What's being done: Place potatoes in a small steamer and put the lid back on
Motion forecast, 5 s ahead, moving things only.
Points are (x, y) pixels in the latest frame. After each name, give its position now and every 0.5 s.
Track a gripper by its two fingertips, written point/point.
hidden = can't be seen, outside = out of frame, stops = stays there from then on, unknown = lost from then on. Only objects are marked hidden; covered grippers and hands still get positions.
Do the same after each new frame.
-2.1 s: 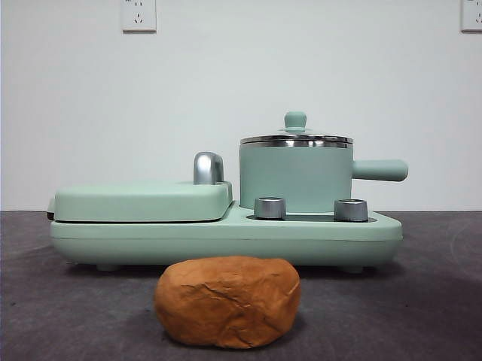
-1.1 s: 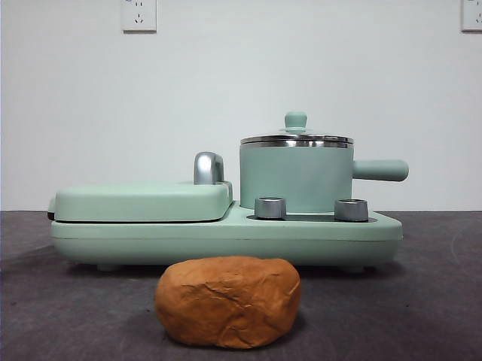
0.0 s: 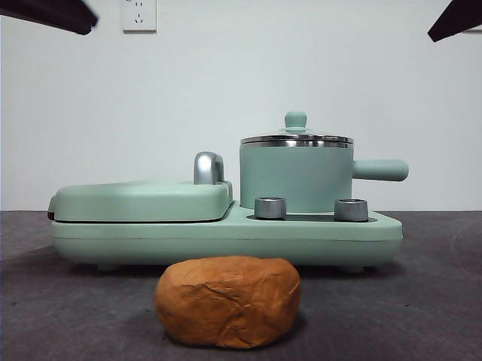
glass lid with green knob: (296, 131) (296, 131) (296, 131) (296, 131) (296, 131) (296, 131) (296, 131) (295, 129) (287, 104) (269, 28) (217, 15)
left gripper: (88, 32)/(96, 23) (133, 25)/(162, 7) (212, 55)/(242, 41) (263, 78)/(293, 67) (285, 107)/(315, 99) (289, 123)/(315, 117) (301, 126)/(312, 123) (300, 123)/(311, 121) (292, 92)/(303, 89) (279, 29)/(292, 23) outside
right gripper: (430, 36)/(435, 40) (423, 36)/(429, 40) (421, 33)/(446, 30) (419, 27)/(446, 24) (417, 20)/(444, 17) (416, 17)/(443, 15) (416, 17)/(443, 15) (416, 17)/(443, 15) (416, 17)/(443, 15) (415, 17)/(442, 15) (385, 10)/(413, 9)

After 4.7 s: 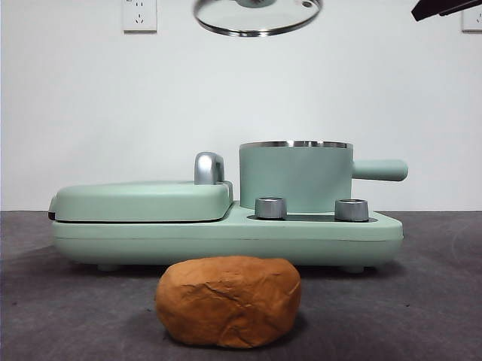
glass lid with green knob: (258, 8) (190, 19) (110, 15) (69, 14) (63, 14) stops
brown potato: (227, 302) (227, 302) (227, 302) (227, 302) (227, 302) (231, 301) (300, 151) (316, 85) (300, 107) (293, 146) hidden
right gripper: (414, 17)/(441, 14) (365, 7)/(395, 8) (296, 108)/(340, 93) (258, 215)/(305, 192) (229, 273)/(274, 254) (230, 295)/(268, 278) (295, 141)/(335, 133) (308, 74)/(346, 70) (291, 100)/(323, 96) (285, 142)/(312, 139) (282, 155)/(309, 152)

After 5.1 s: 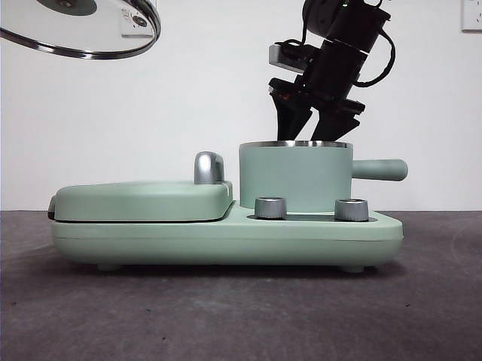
glass lid with green knob: (62, 14) (62, 14) (70, 10) (127, 3) (219, 39) (280, 74) (300, 111) (298, 129) (289, 131) (294, 130) (297, 130)
left gripper: outside outside outside outside (236, 31)/(251, 24) (282, 62)/(295, 56) (303, 101)/(314, 96) (302, 120)/(313, 116) (293, 124)/(304, 121) (299, 125)/(309, 122) (302, 126)/(313, 122)
right gripper: (282, 156)/(309, 153) (301, 66)/(331, 73) (373, 37)/(403, 46) (436, 42)/(465, 52) (453, 40)/(480, 49) stops

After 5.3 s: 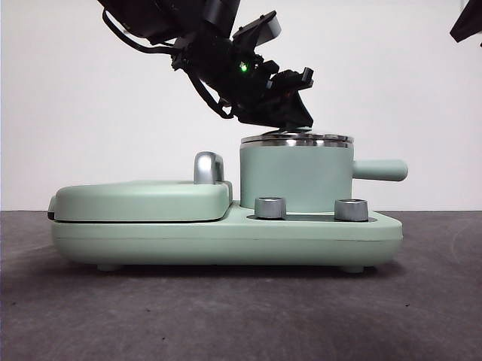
left gripper: (302, 126)/(313, 123) (292, 127)/(315, 125) (283, 124)/(315, 120) (238, 93)/(271, 83) (149, 75)/(186, 59) (51, 82)/(94, 60) (10, 102)/(57, 75) (26, 92)/(33, 86) (26, 91)/(33, 85) outside outside
right gripper: (454, 38)/(480, 46) (454, 38)/(480, 46) (454, 38)/(480, 46) (452, 37)/(480, 45) (451, 35)/(480, 44) (451, 35)/(480, 44) (454, 39)/(480, 47) (466, 34)/(474, 38) stops

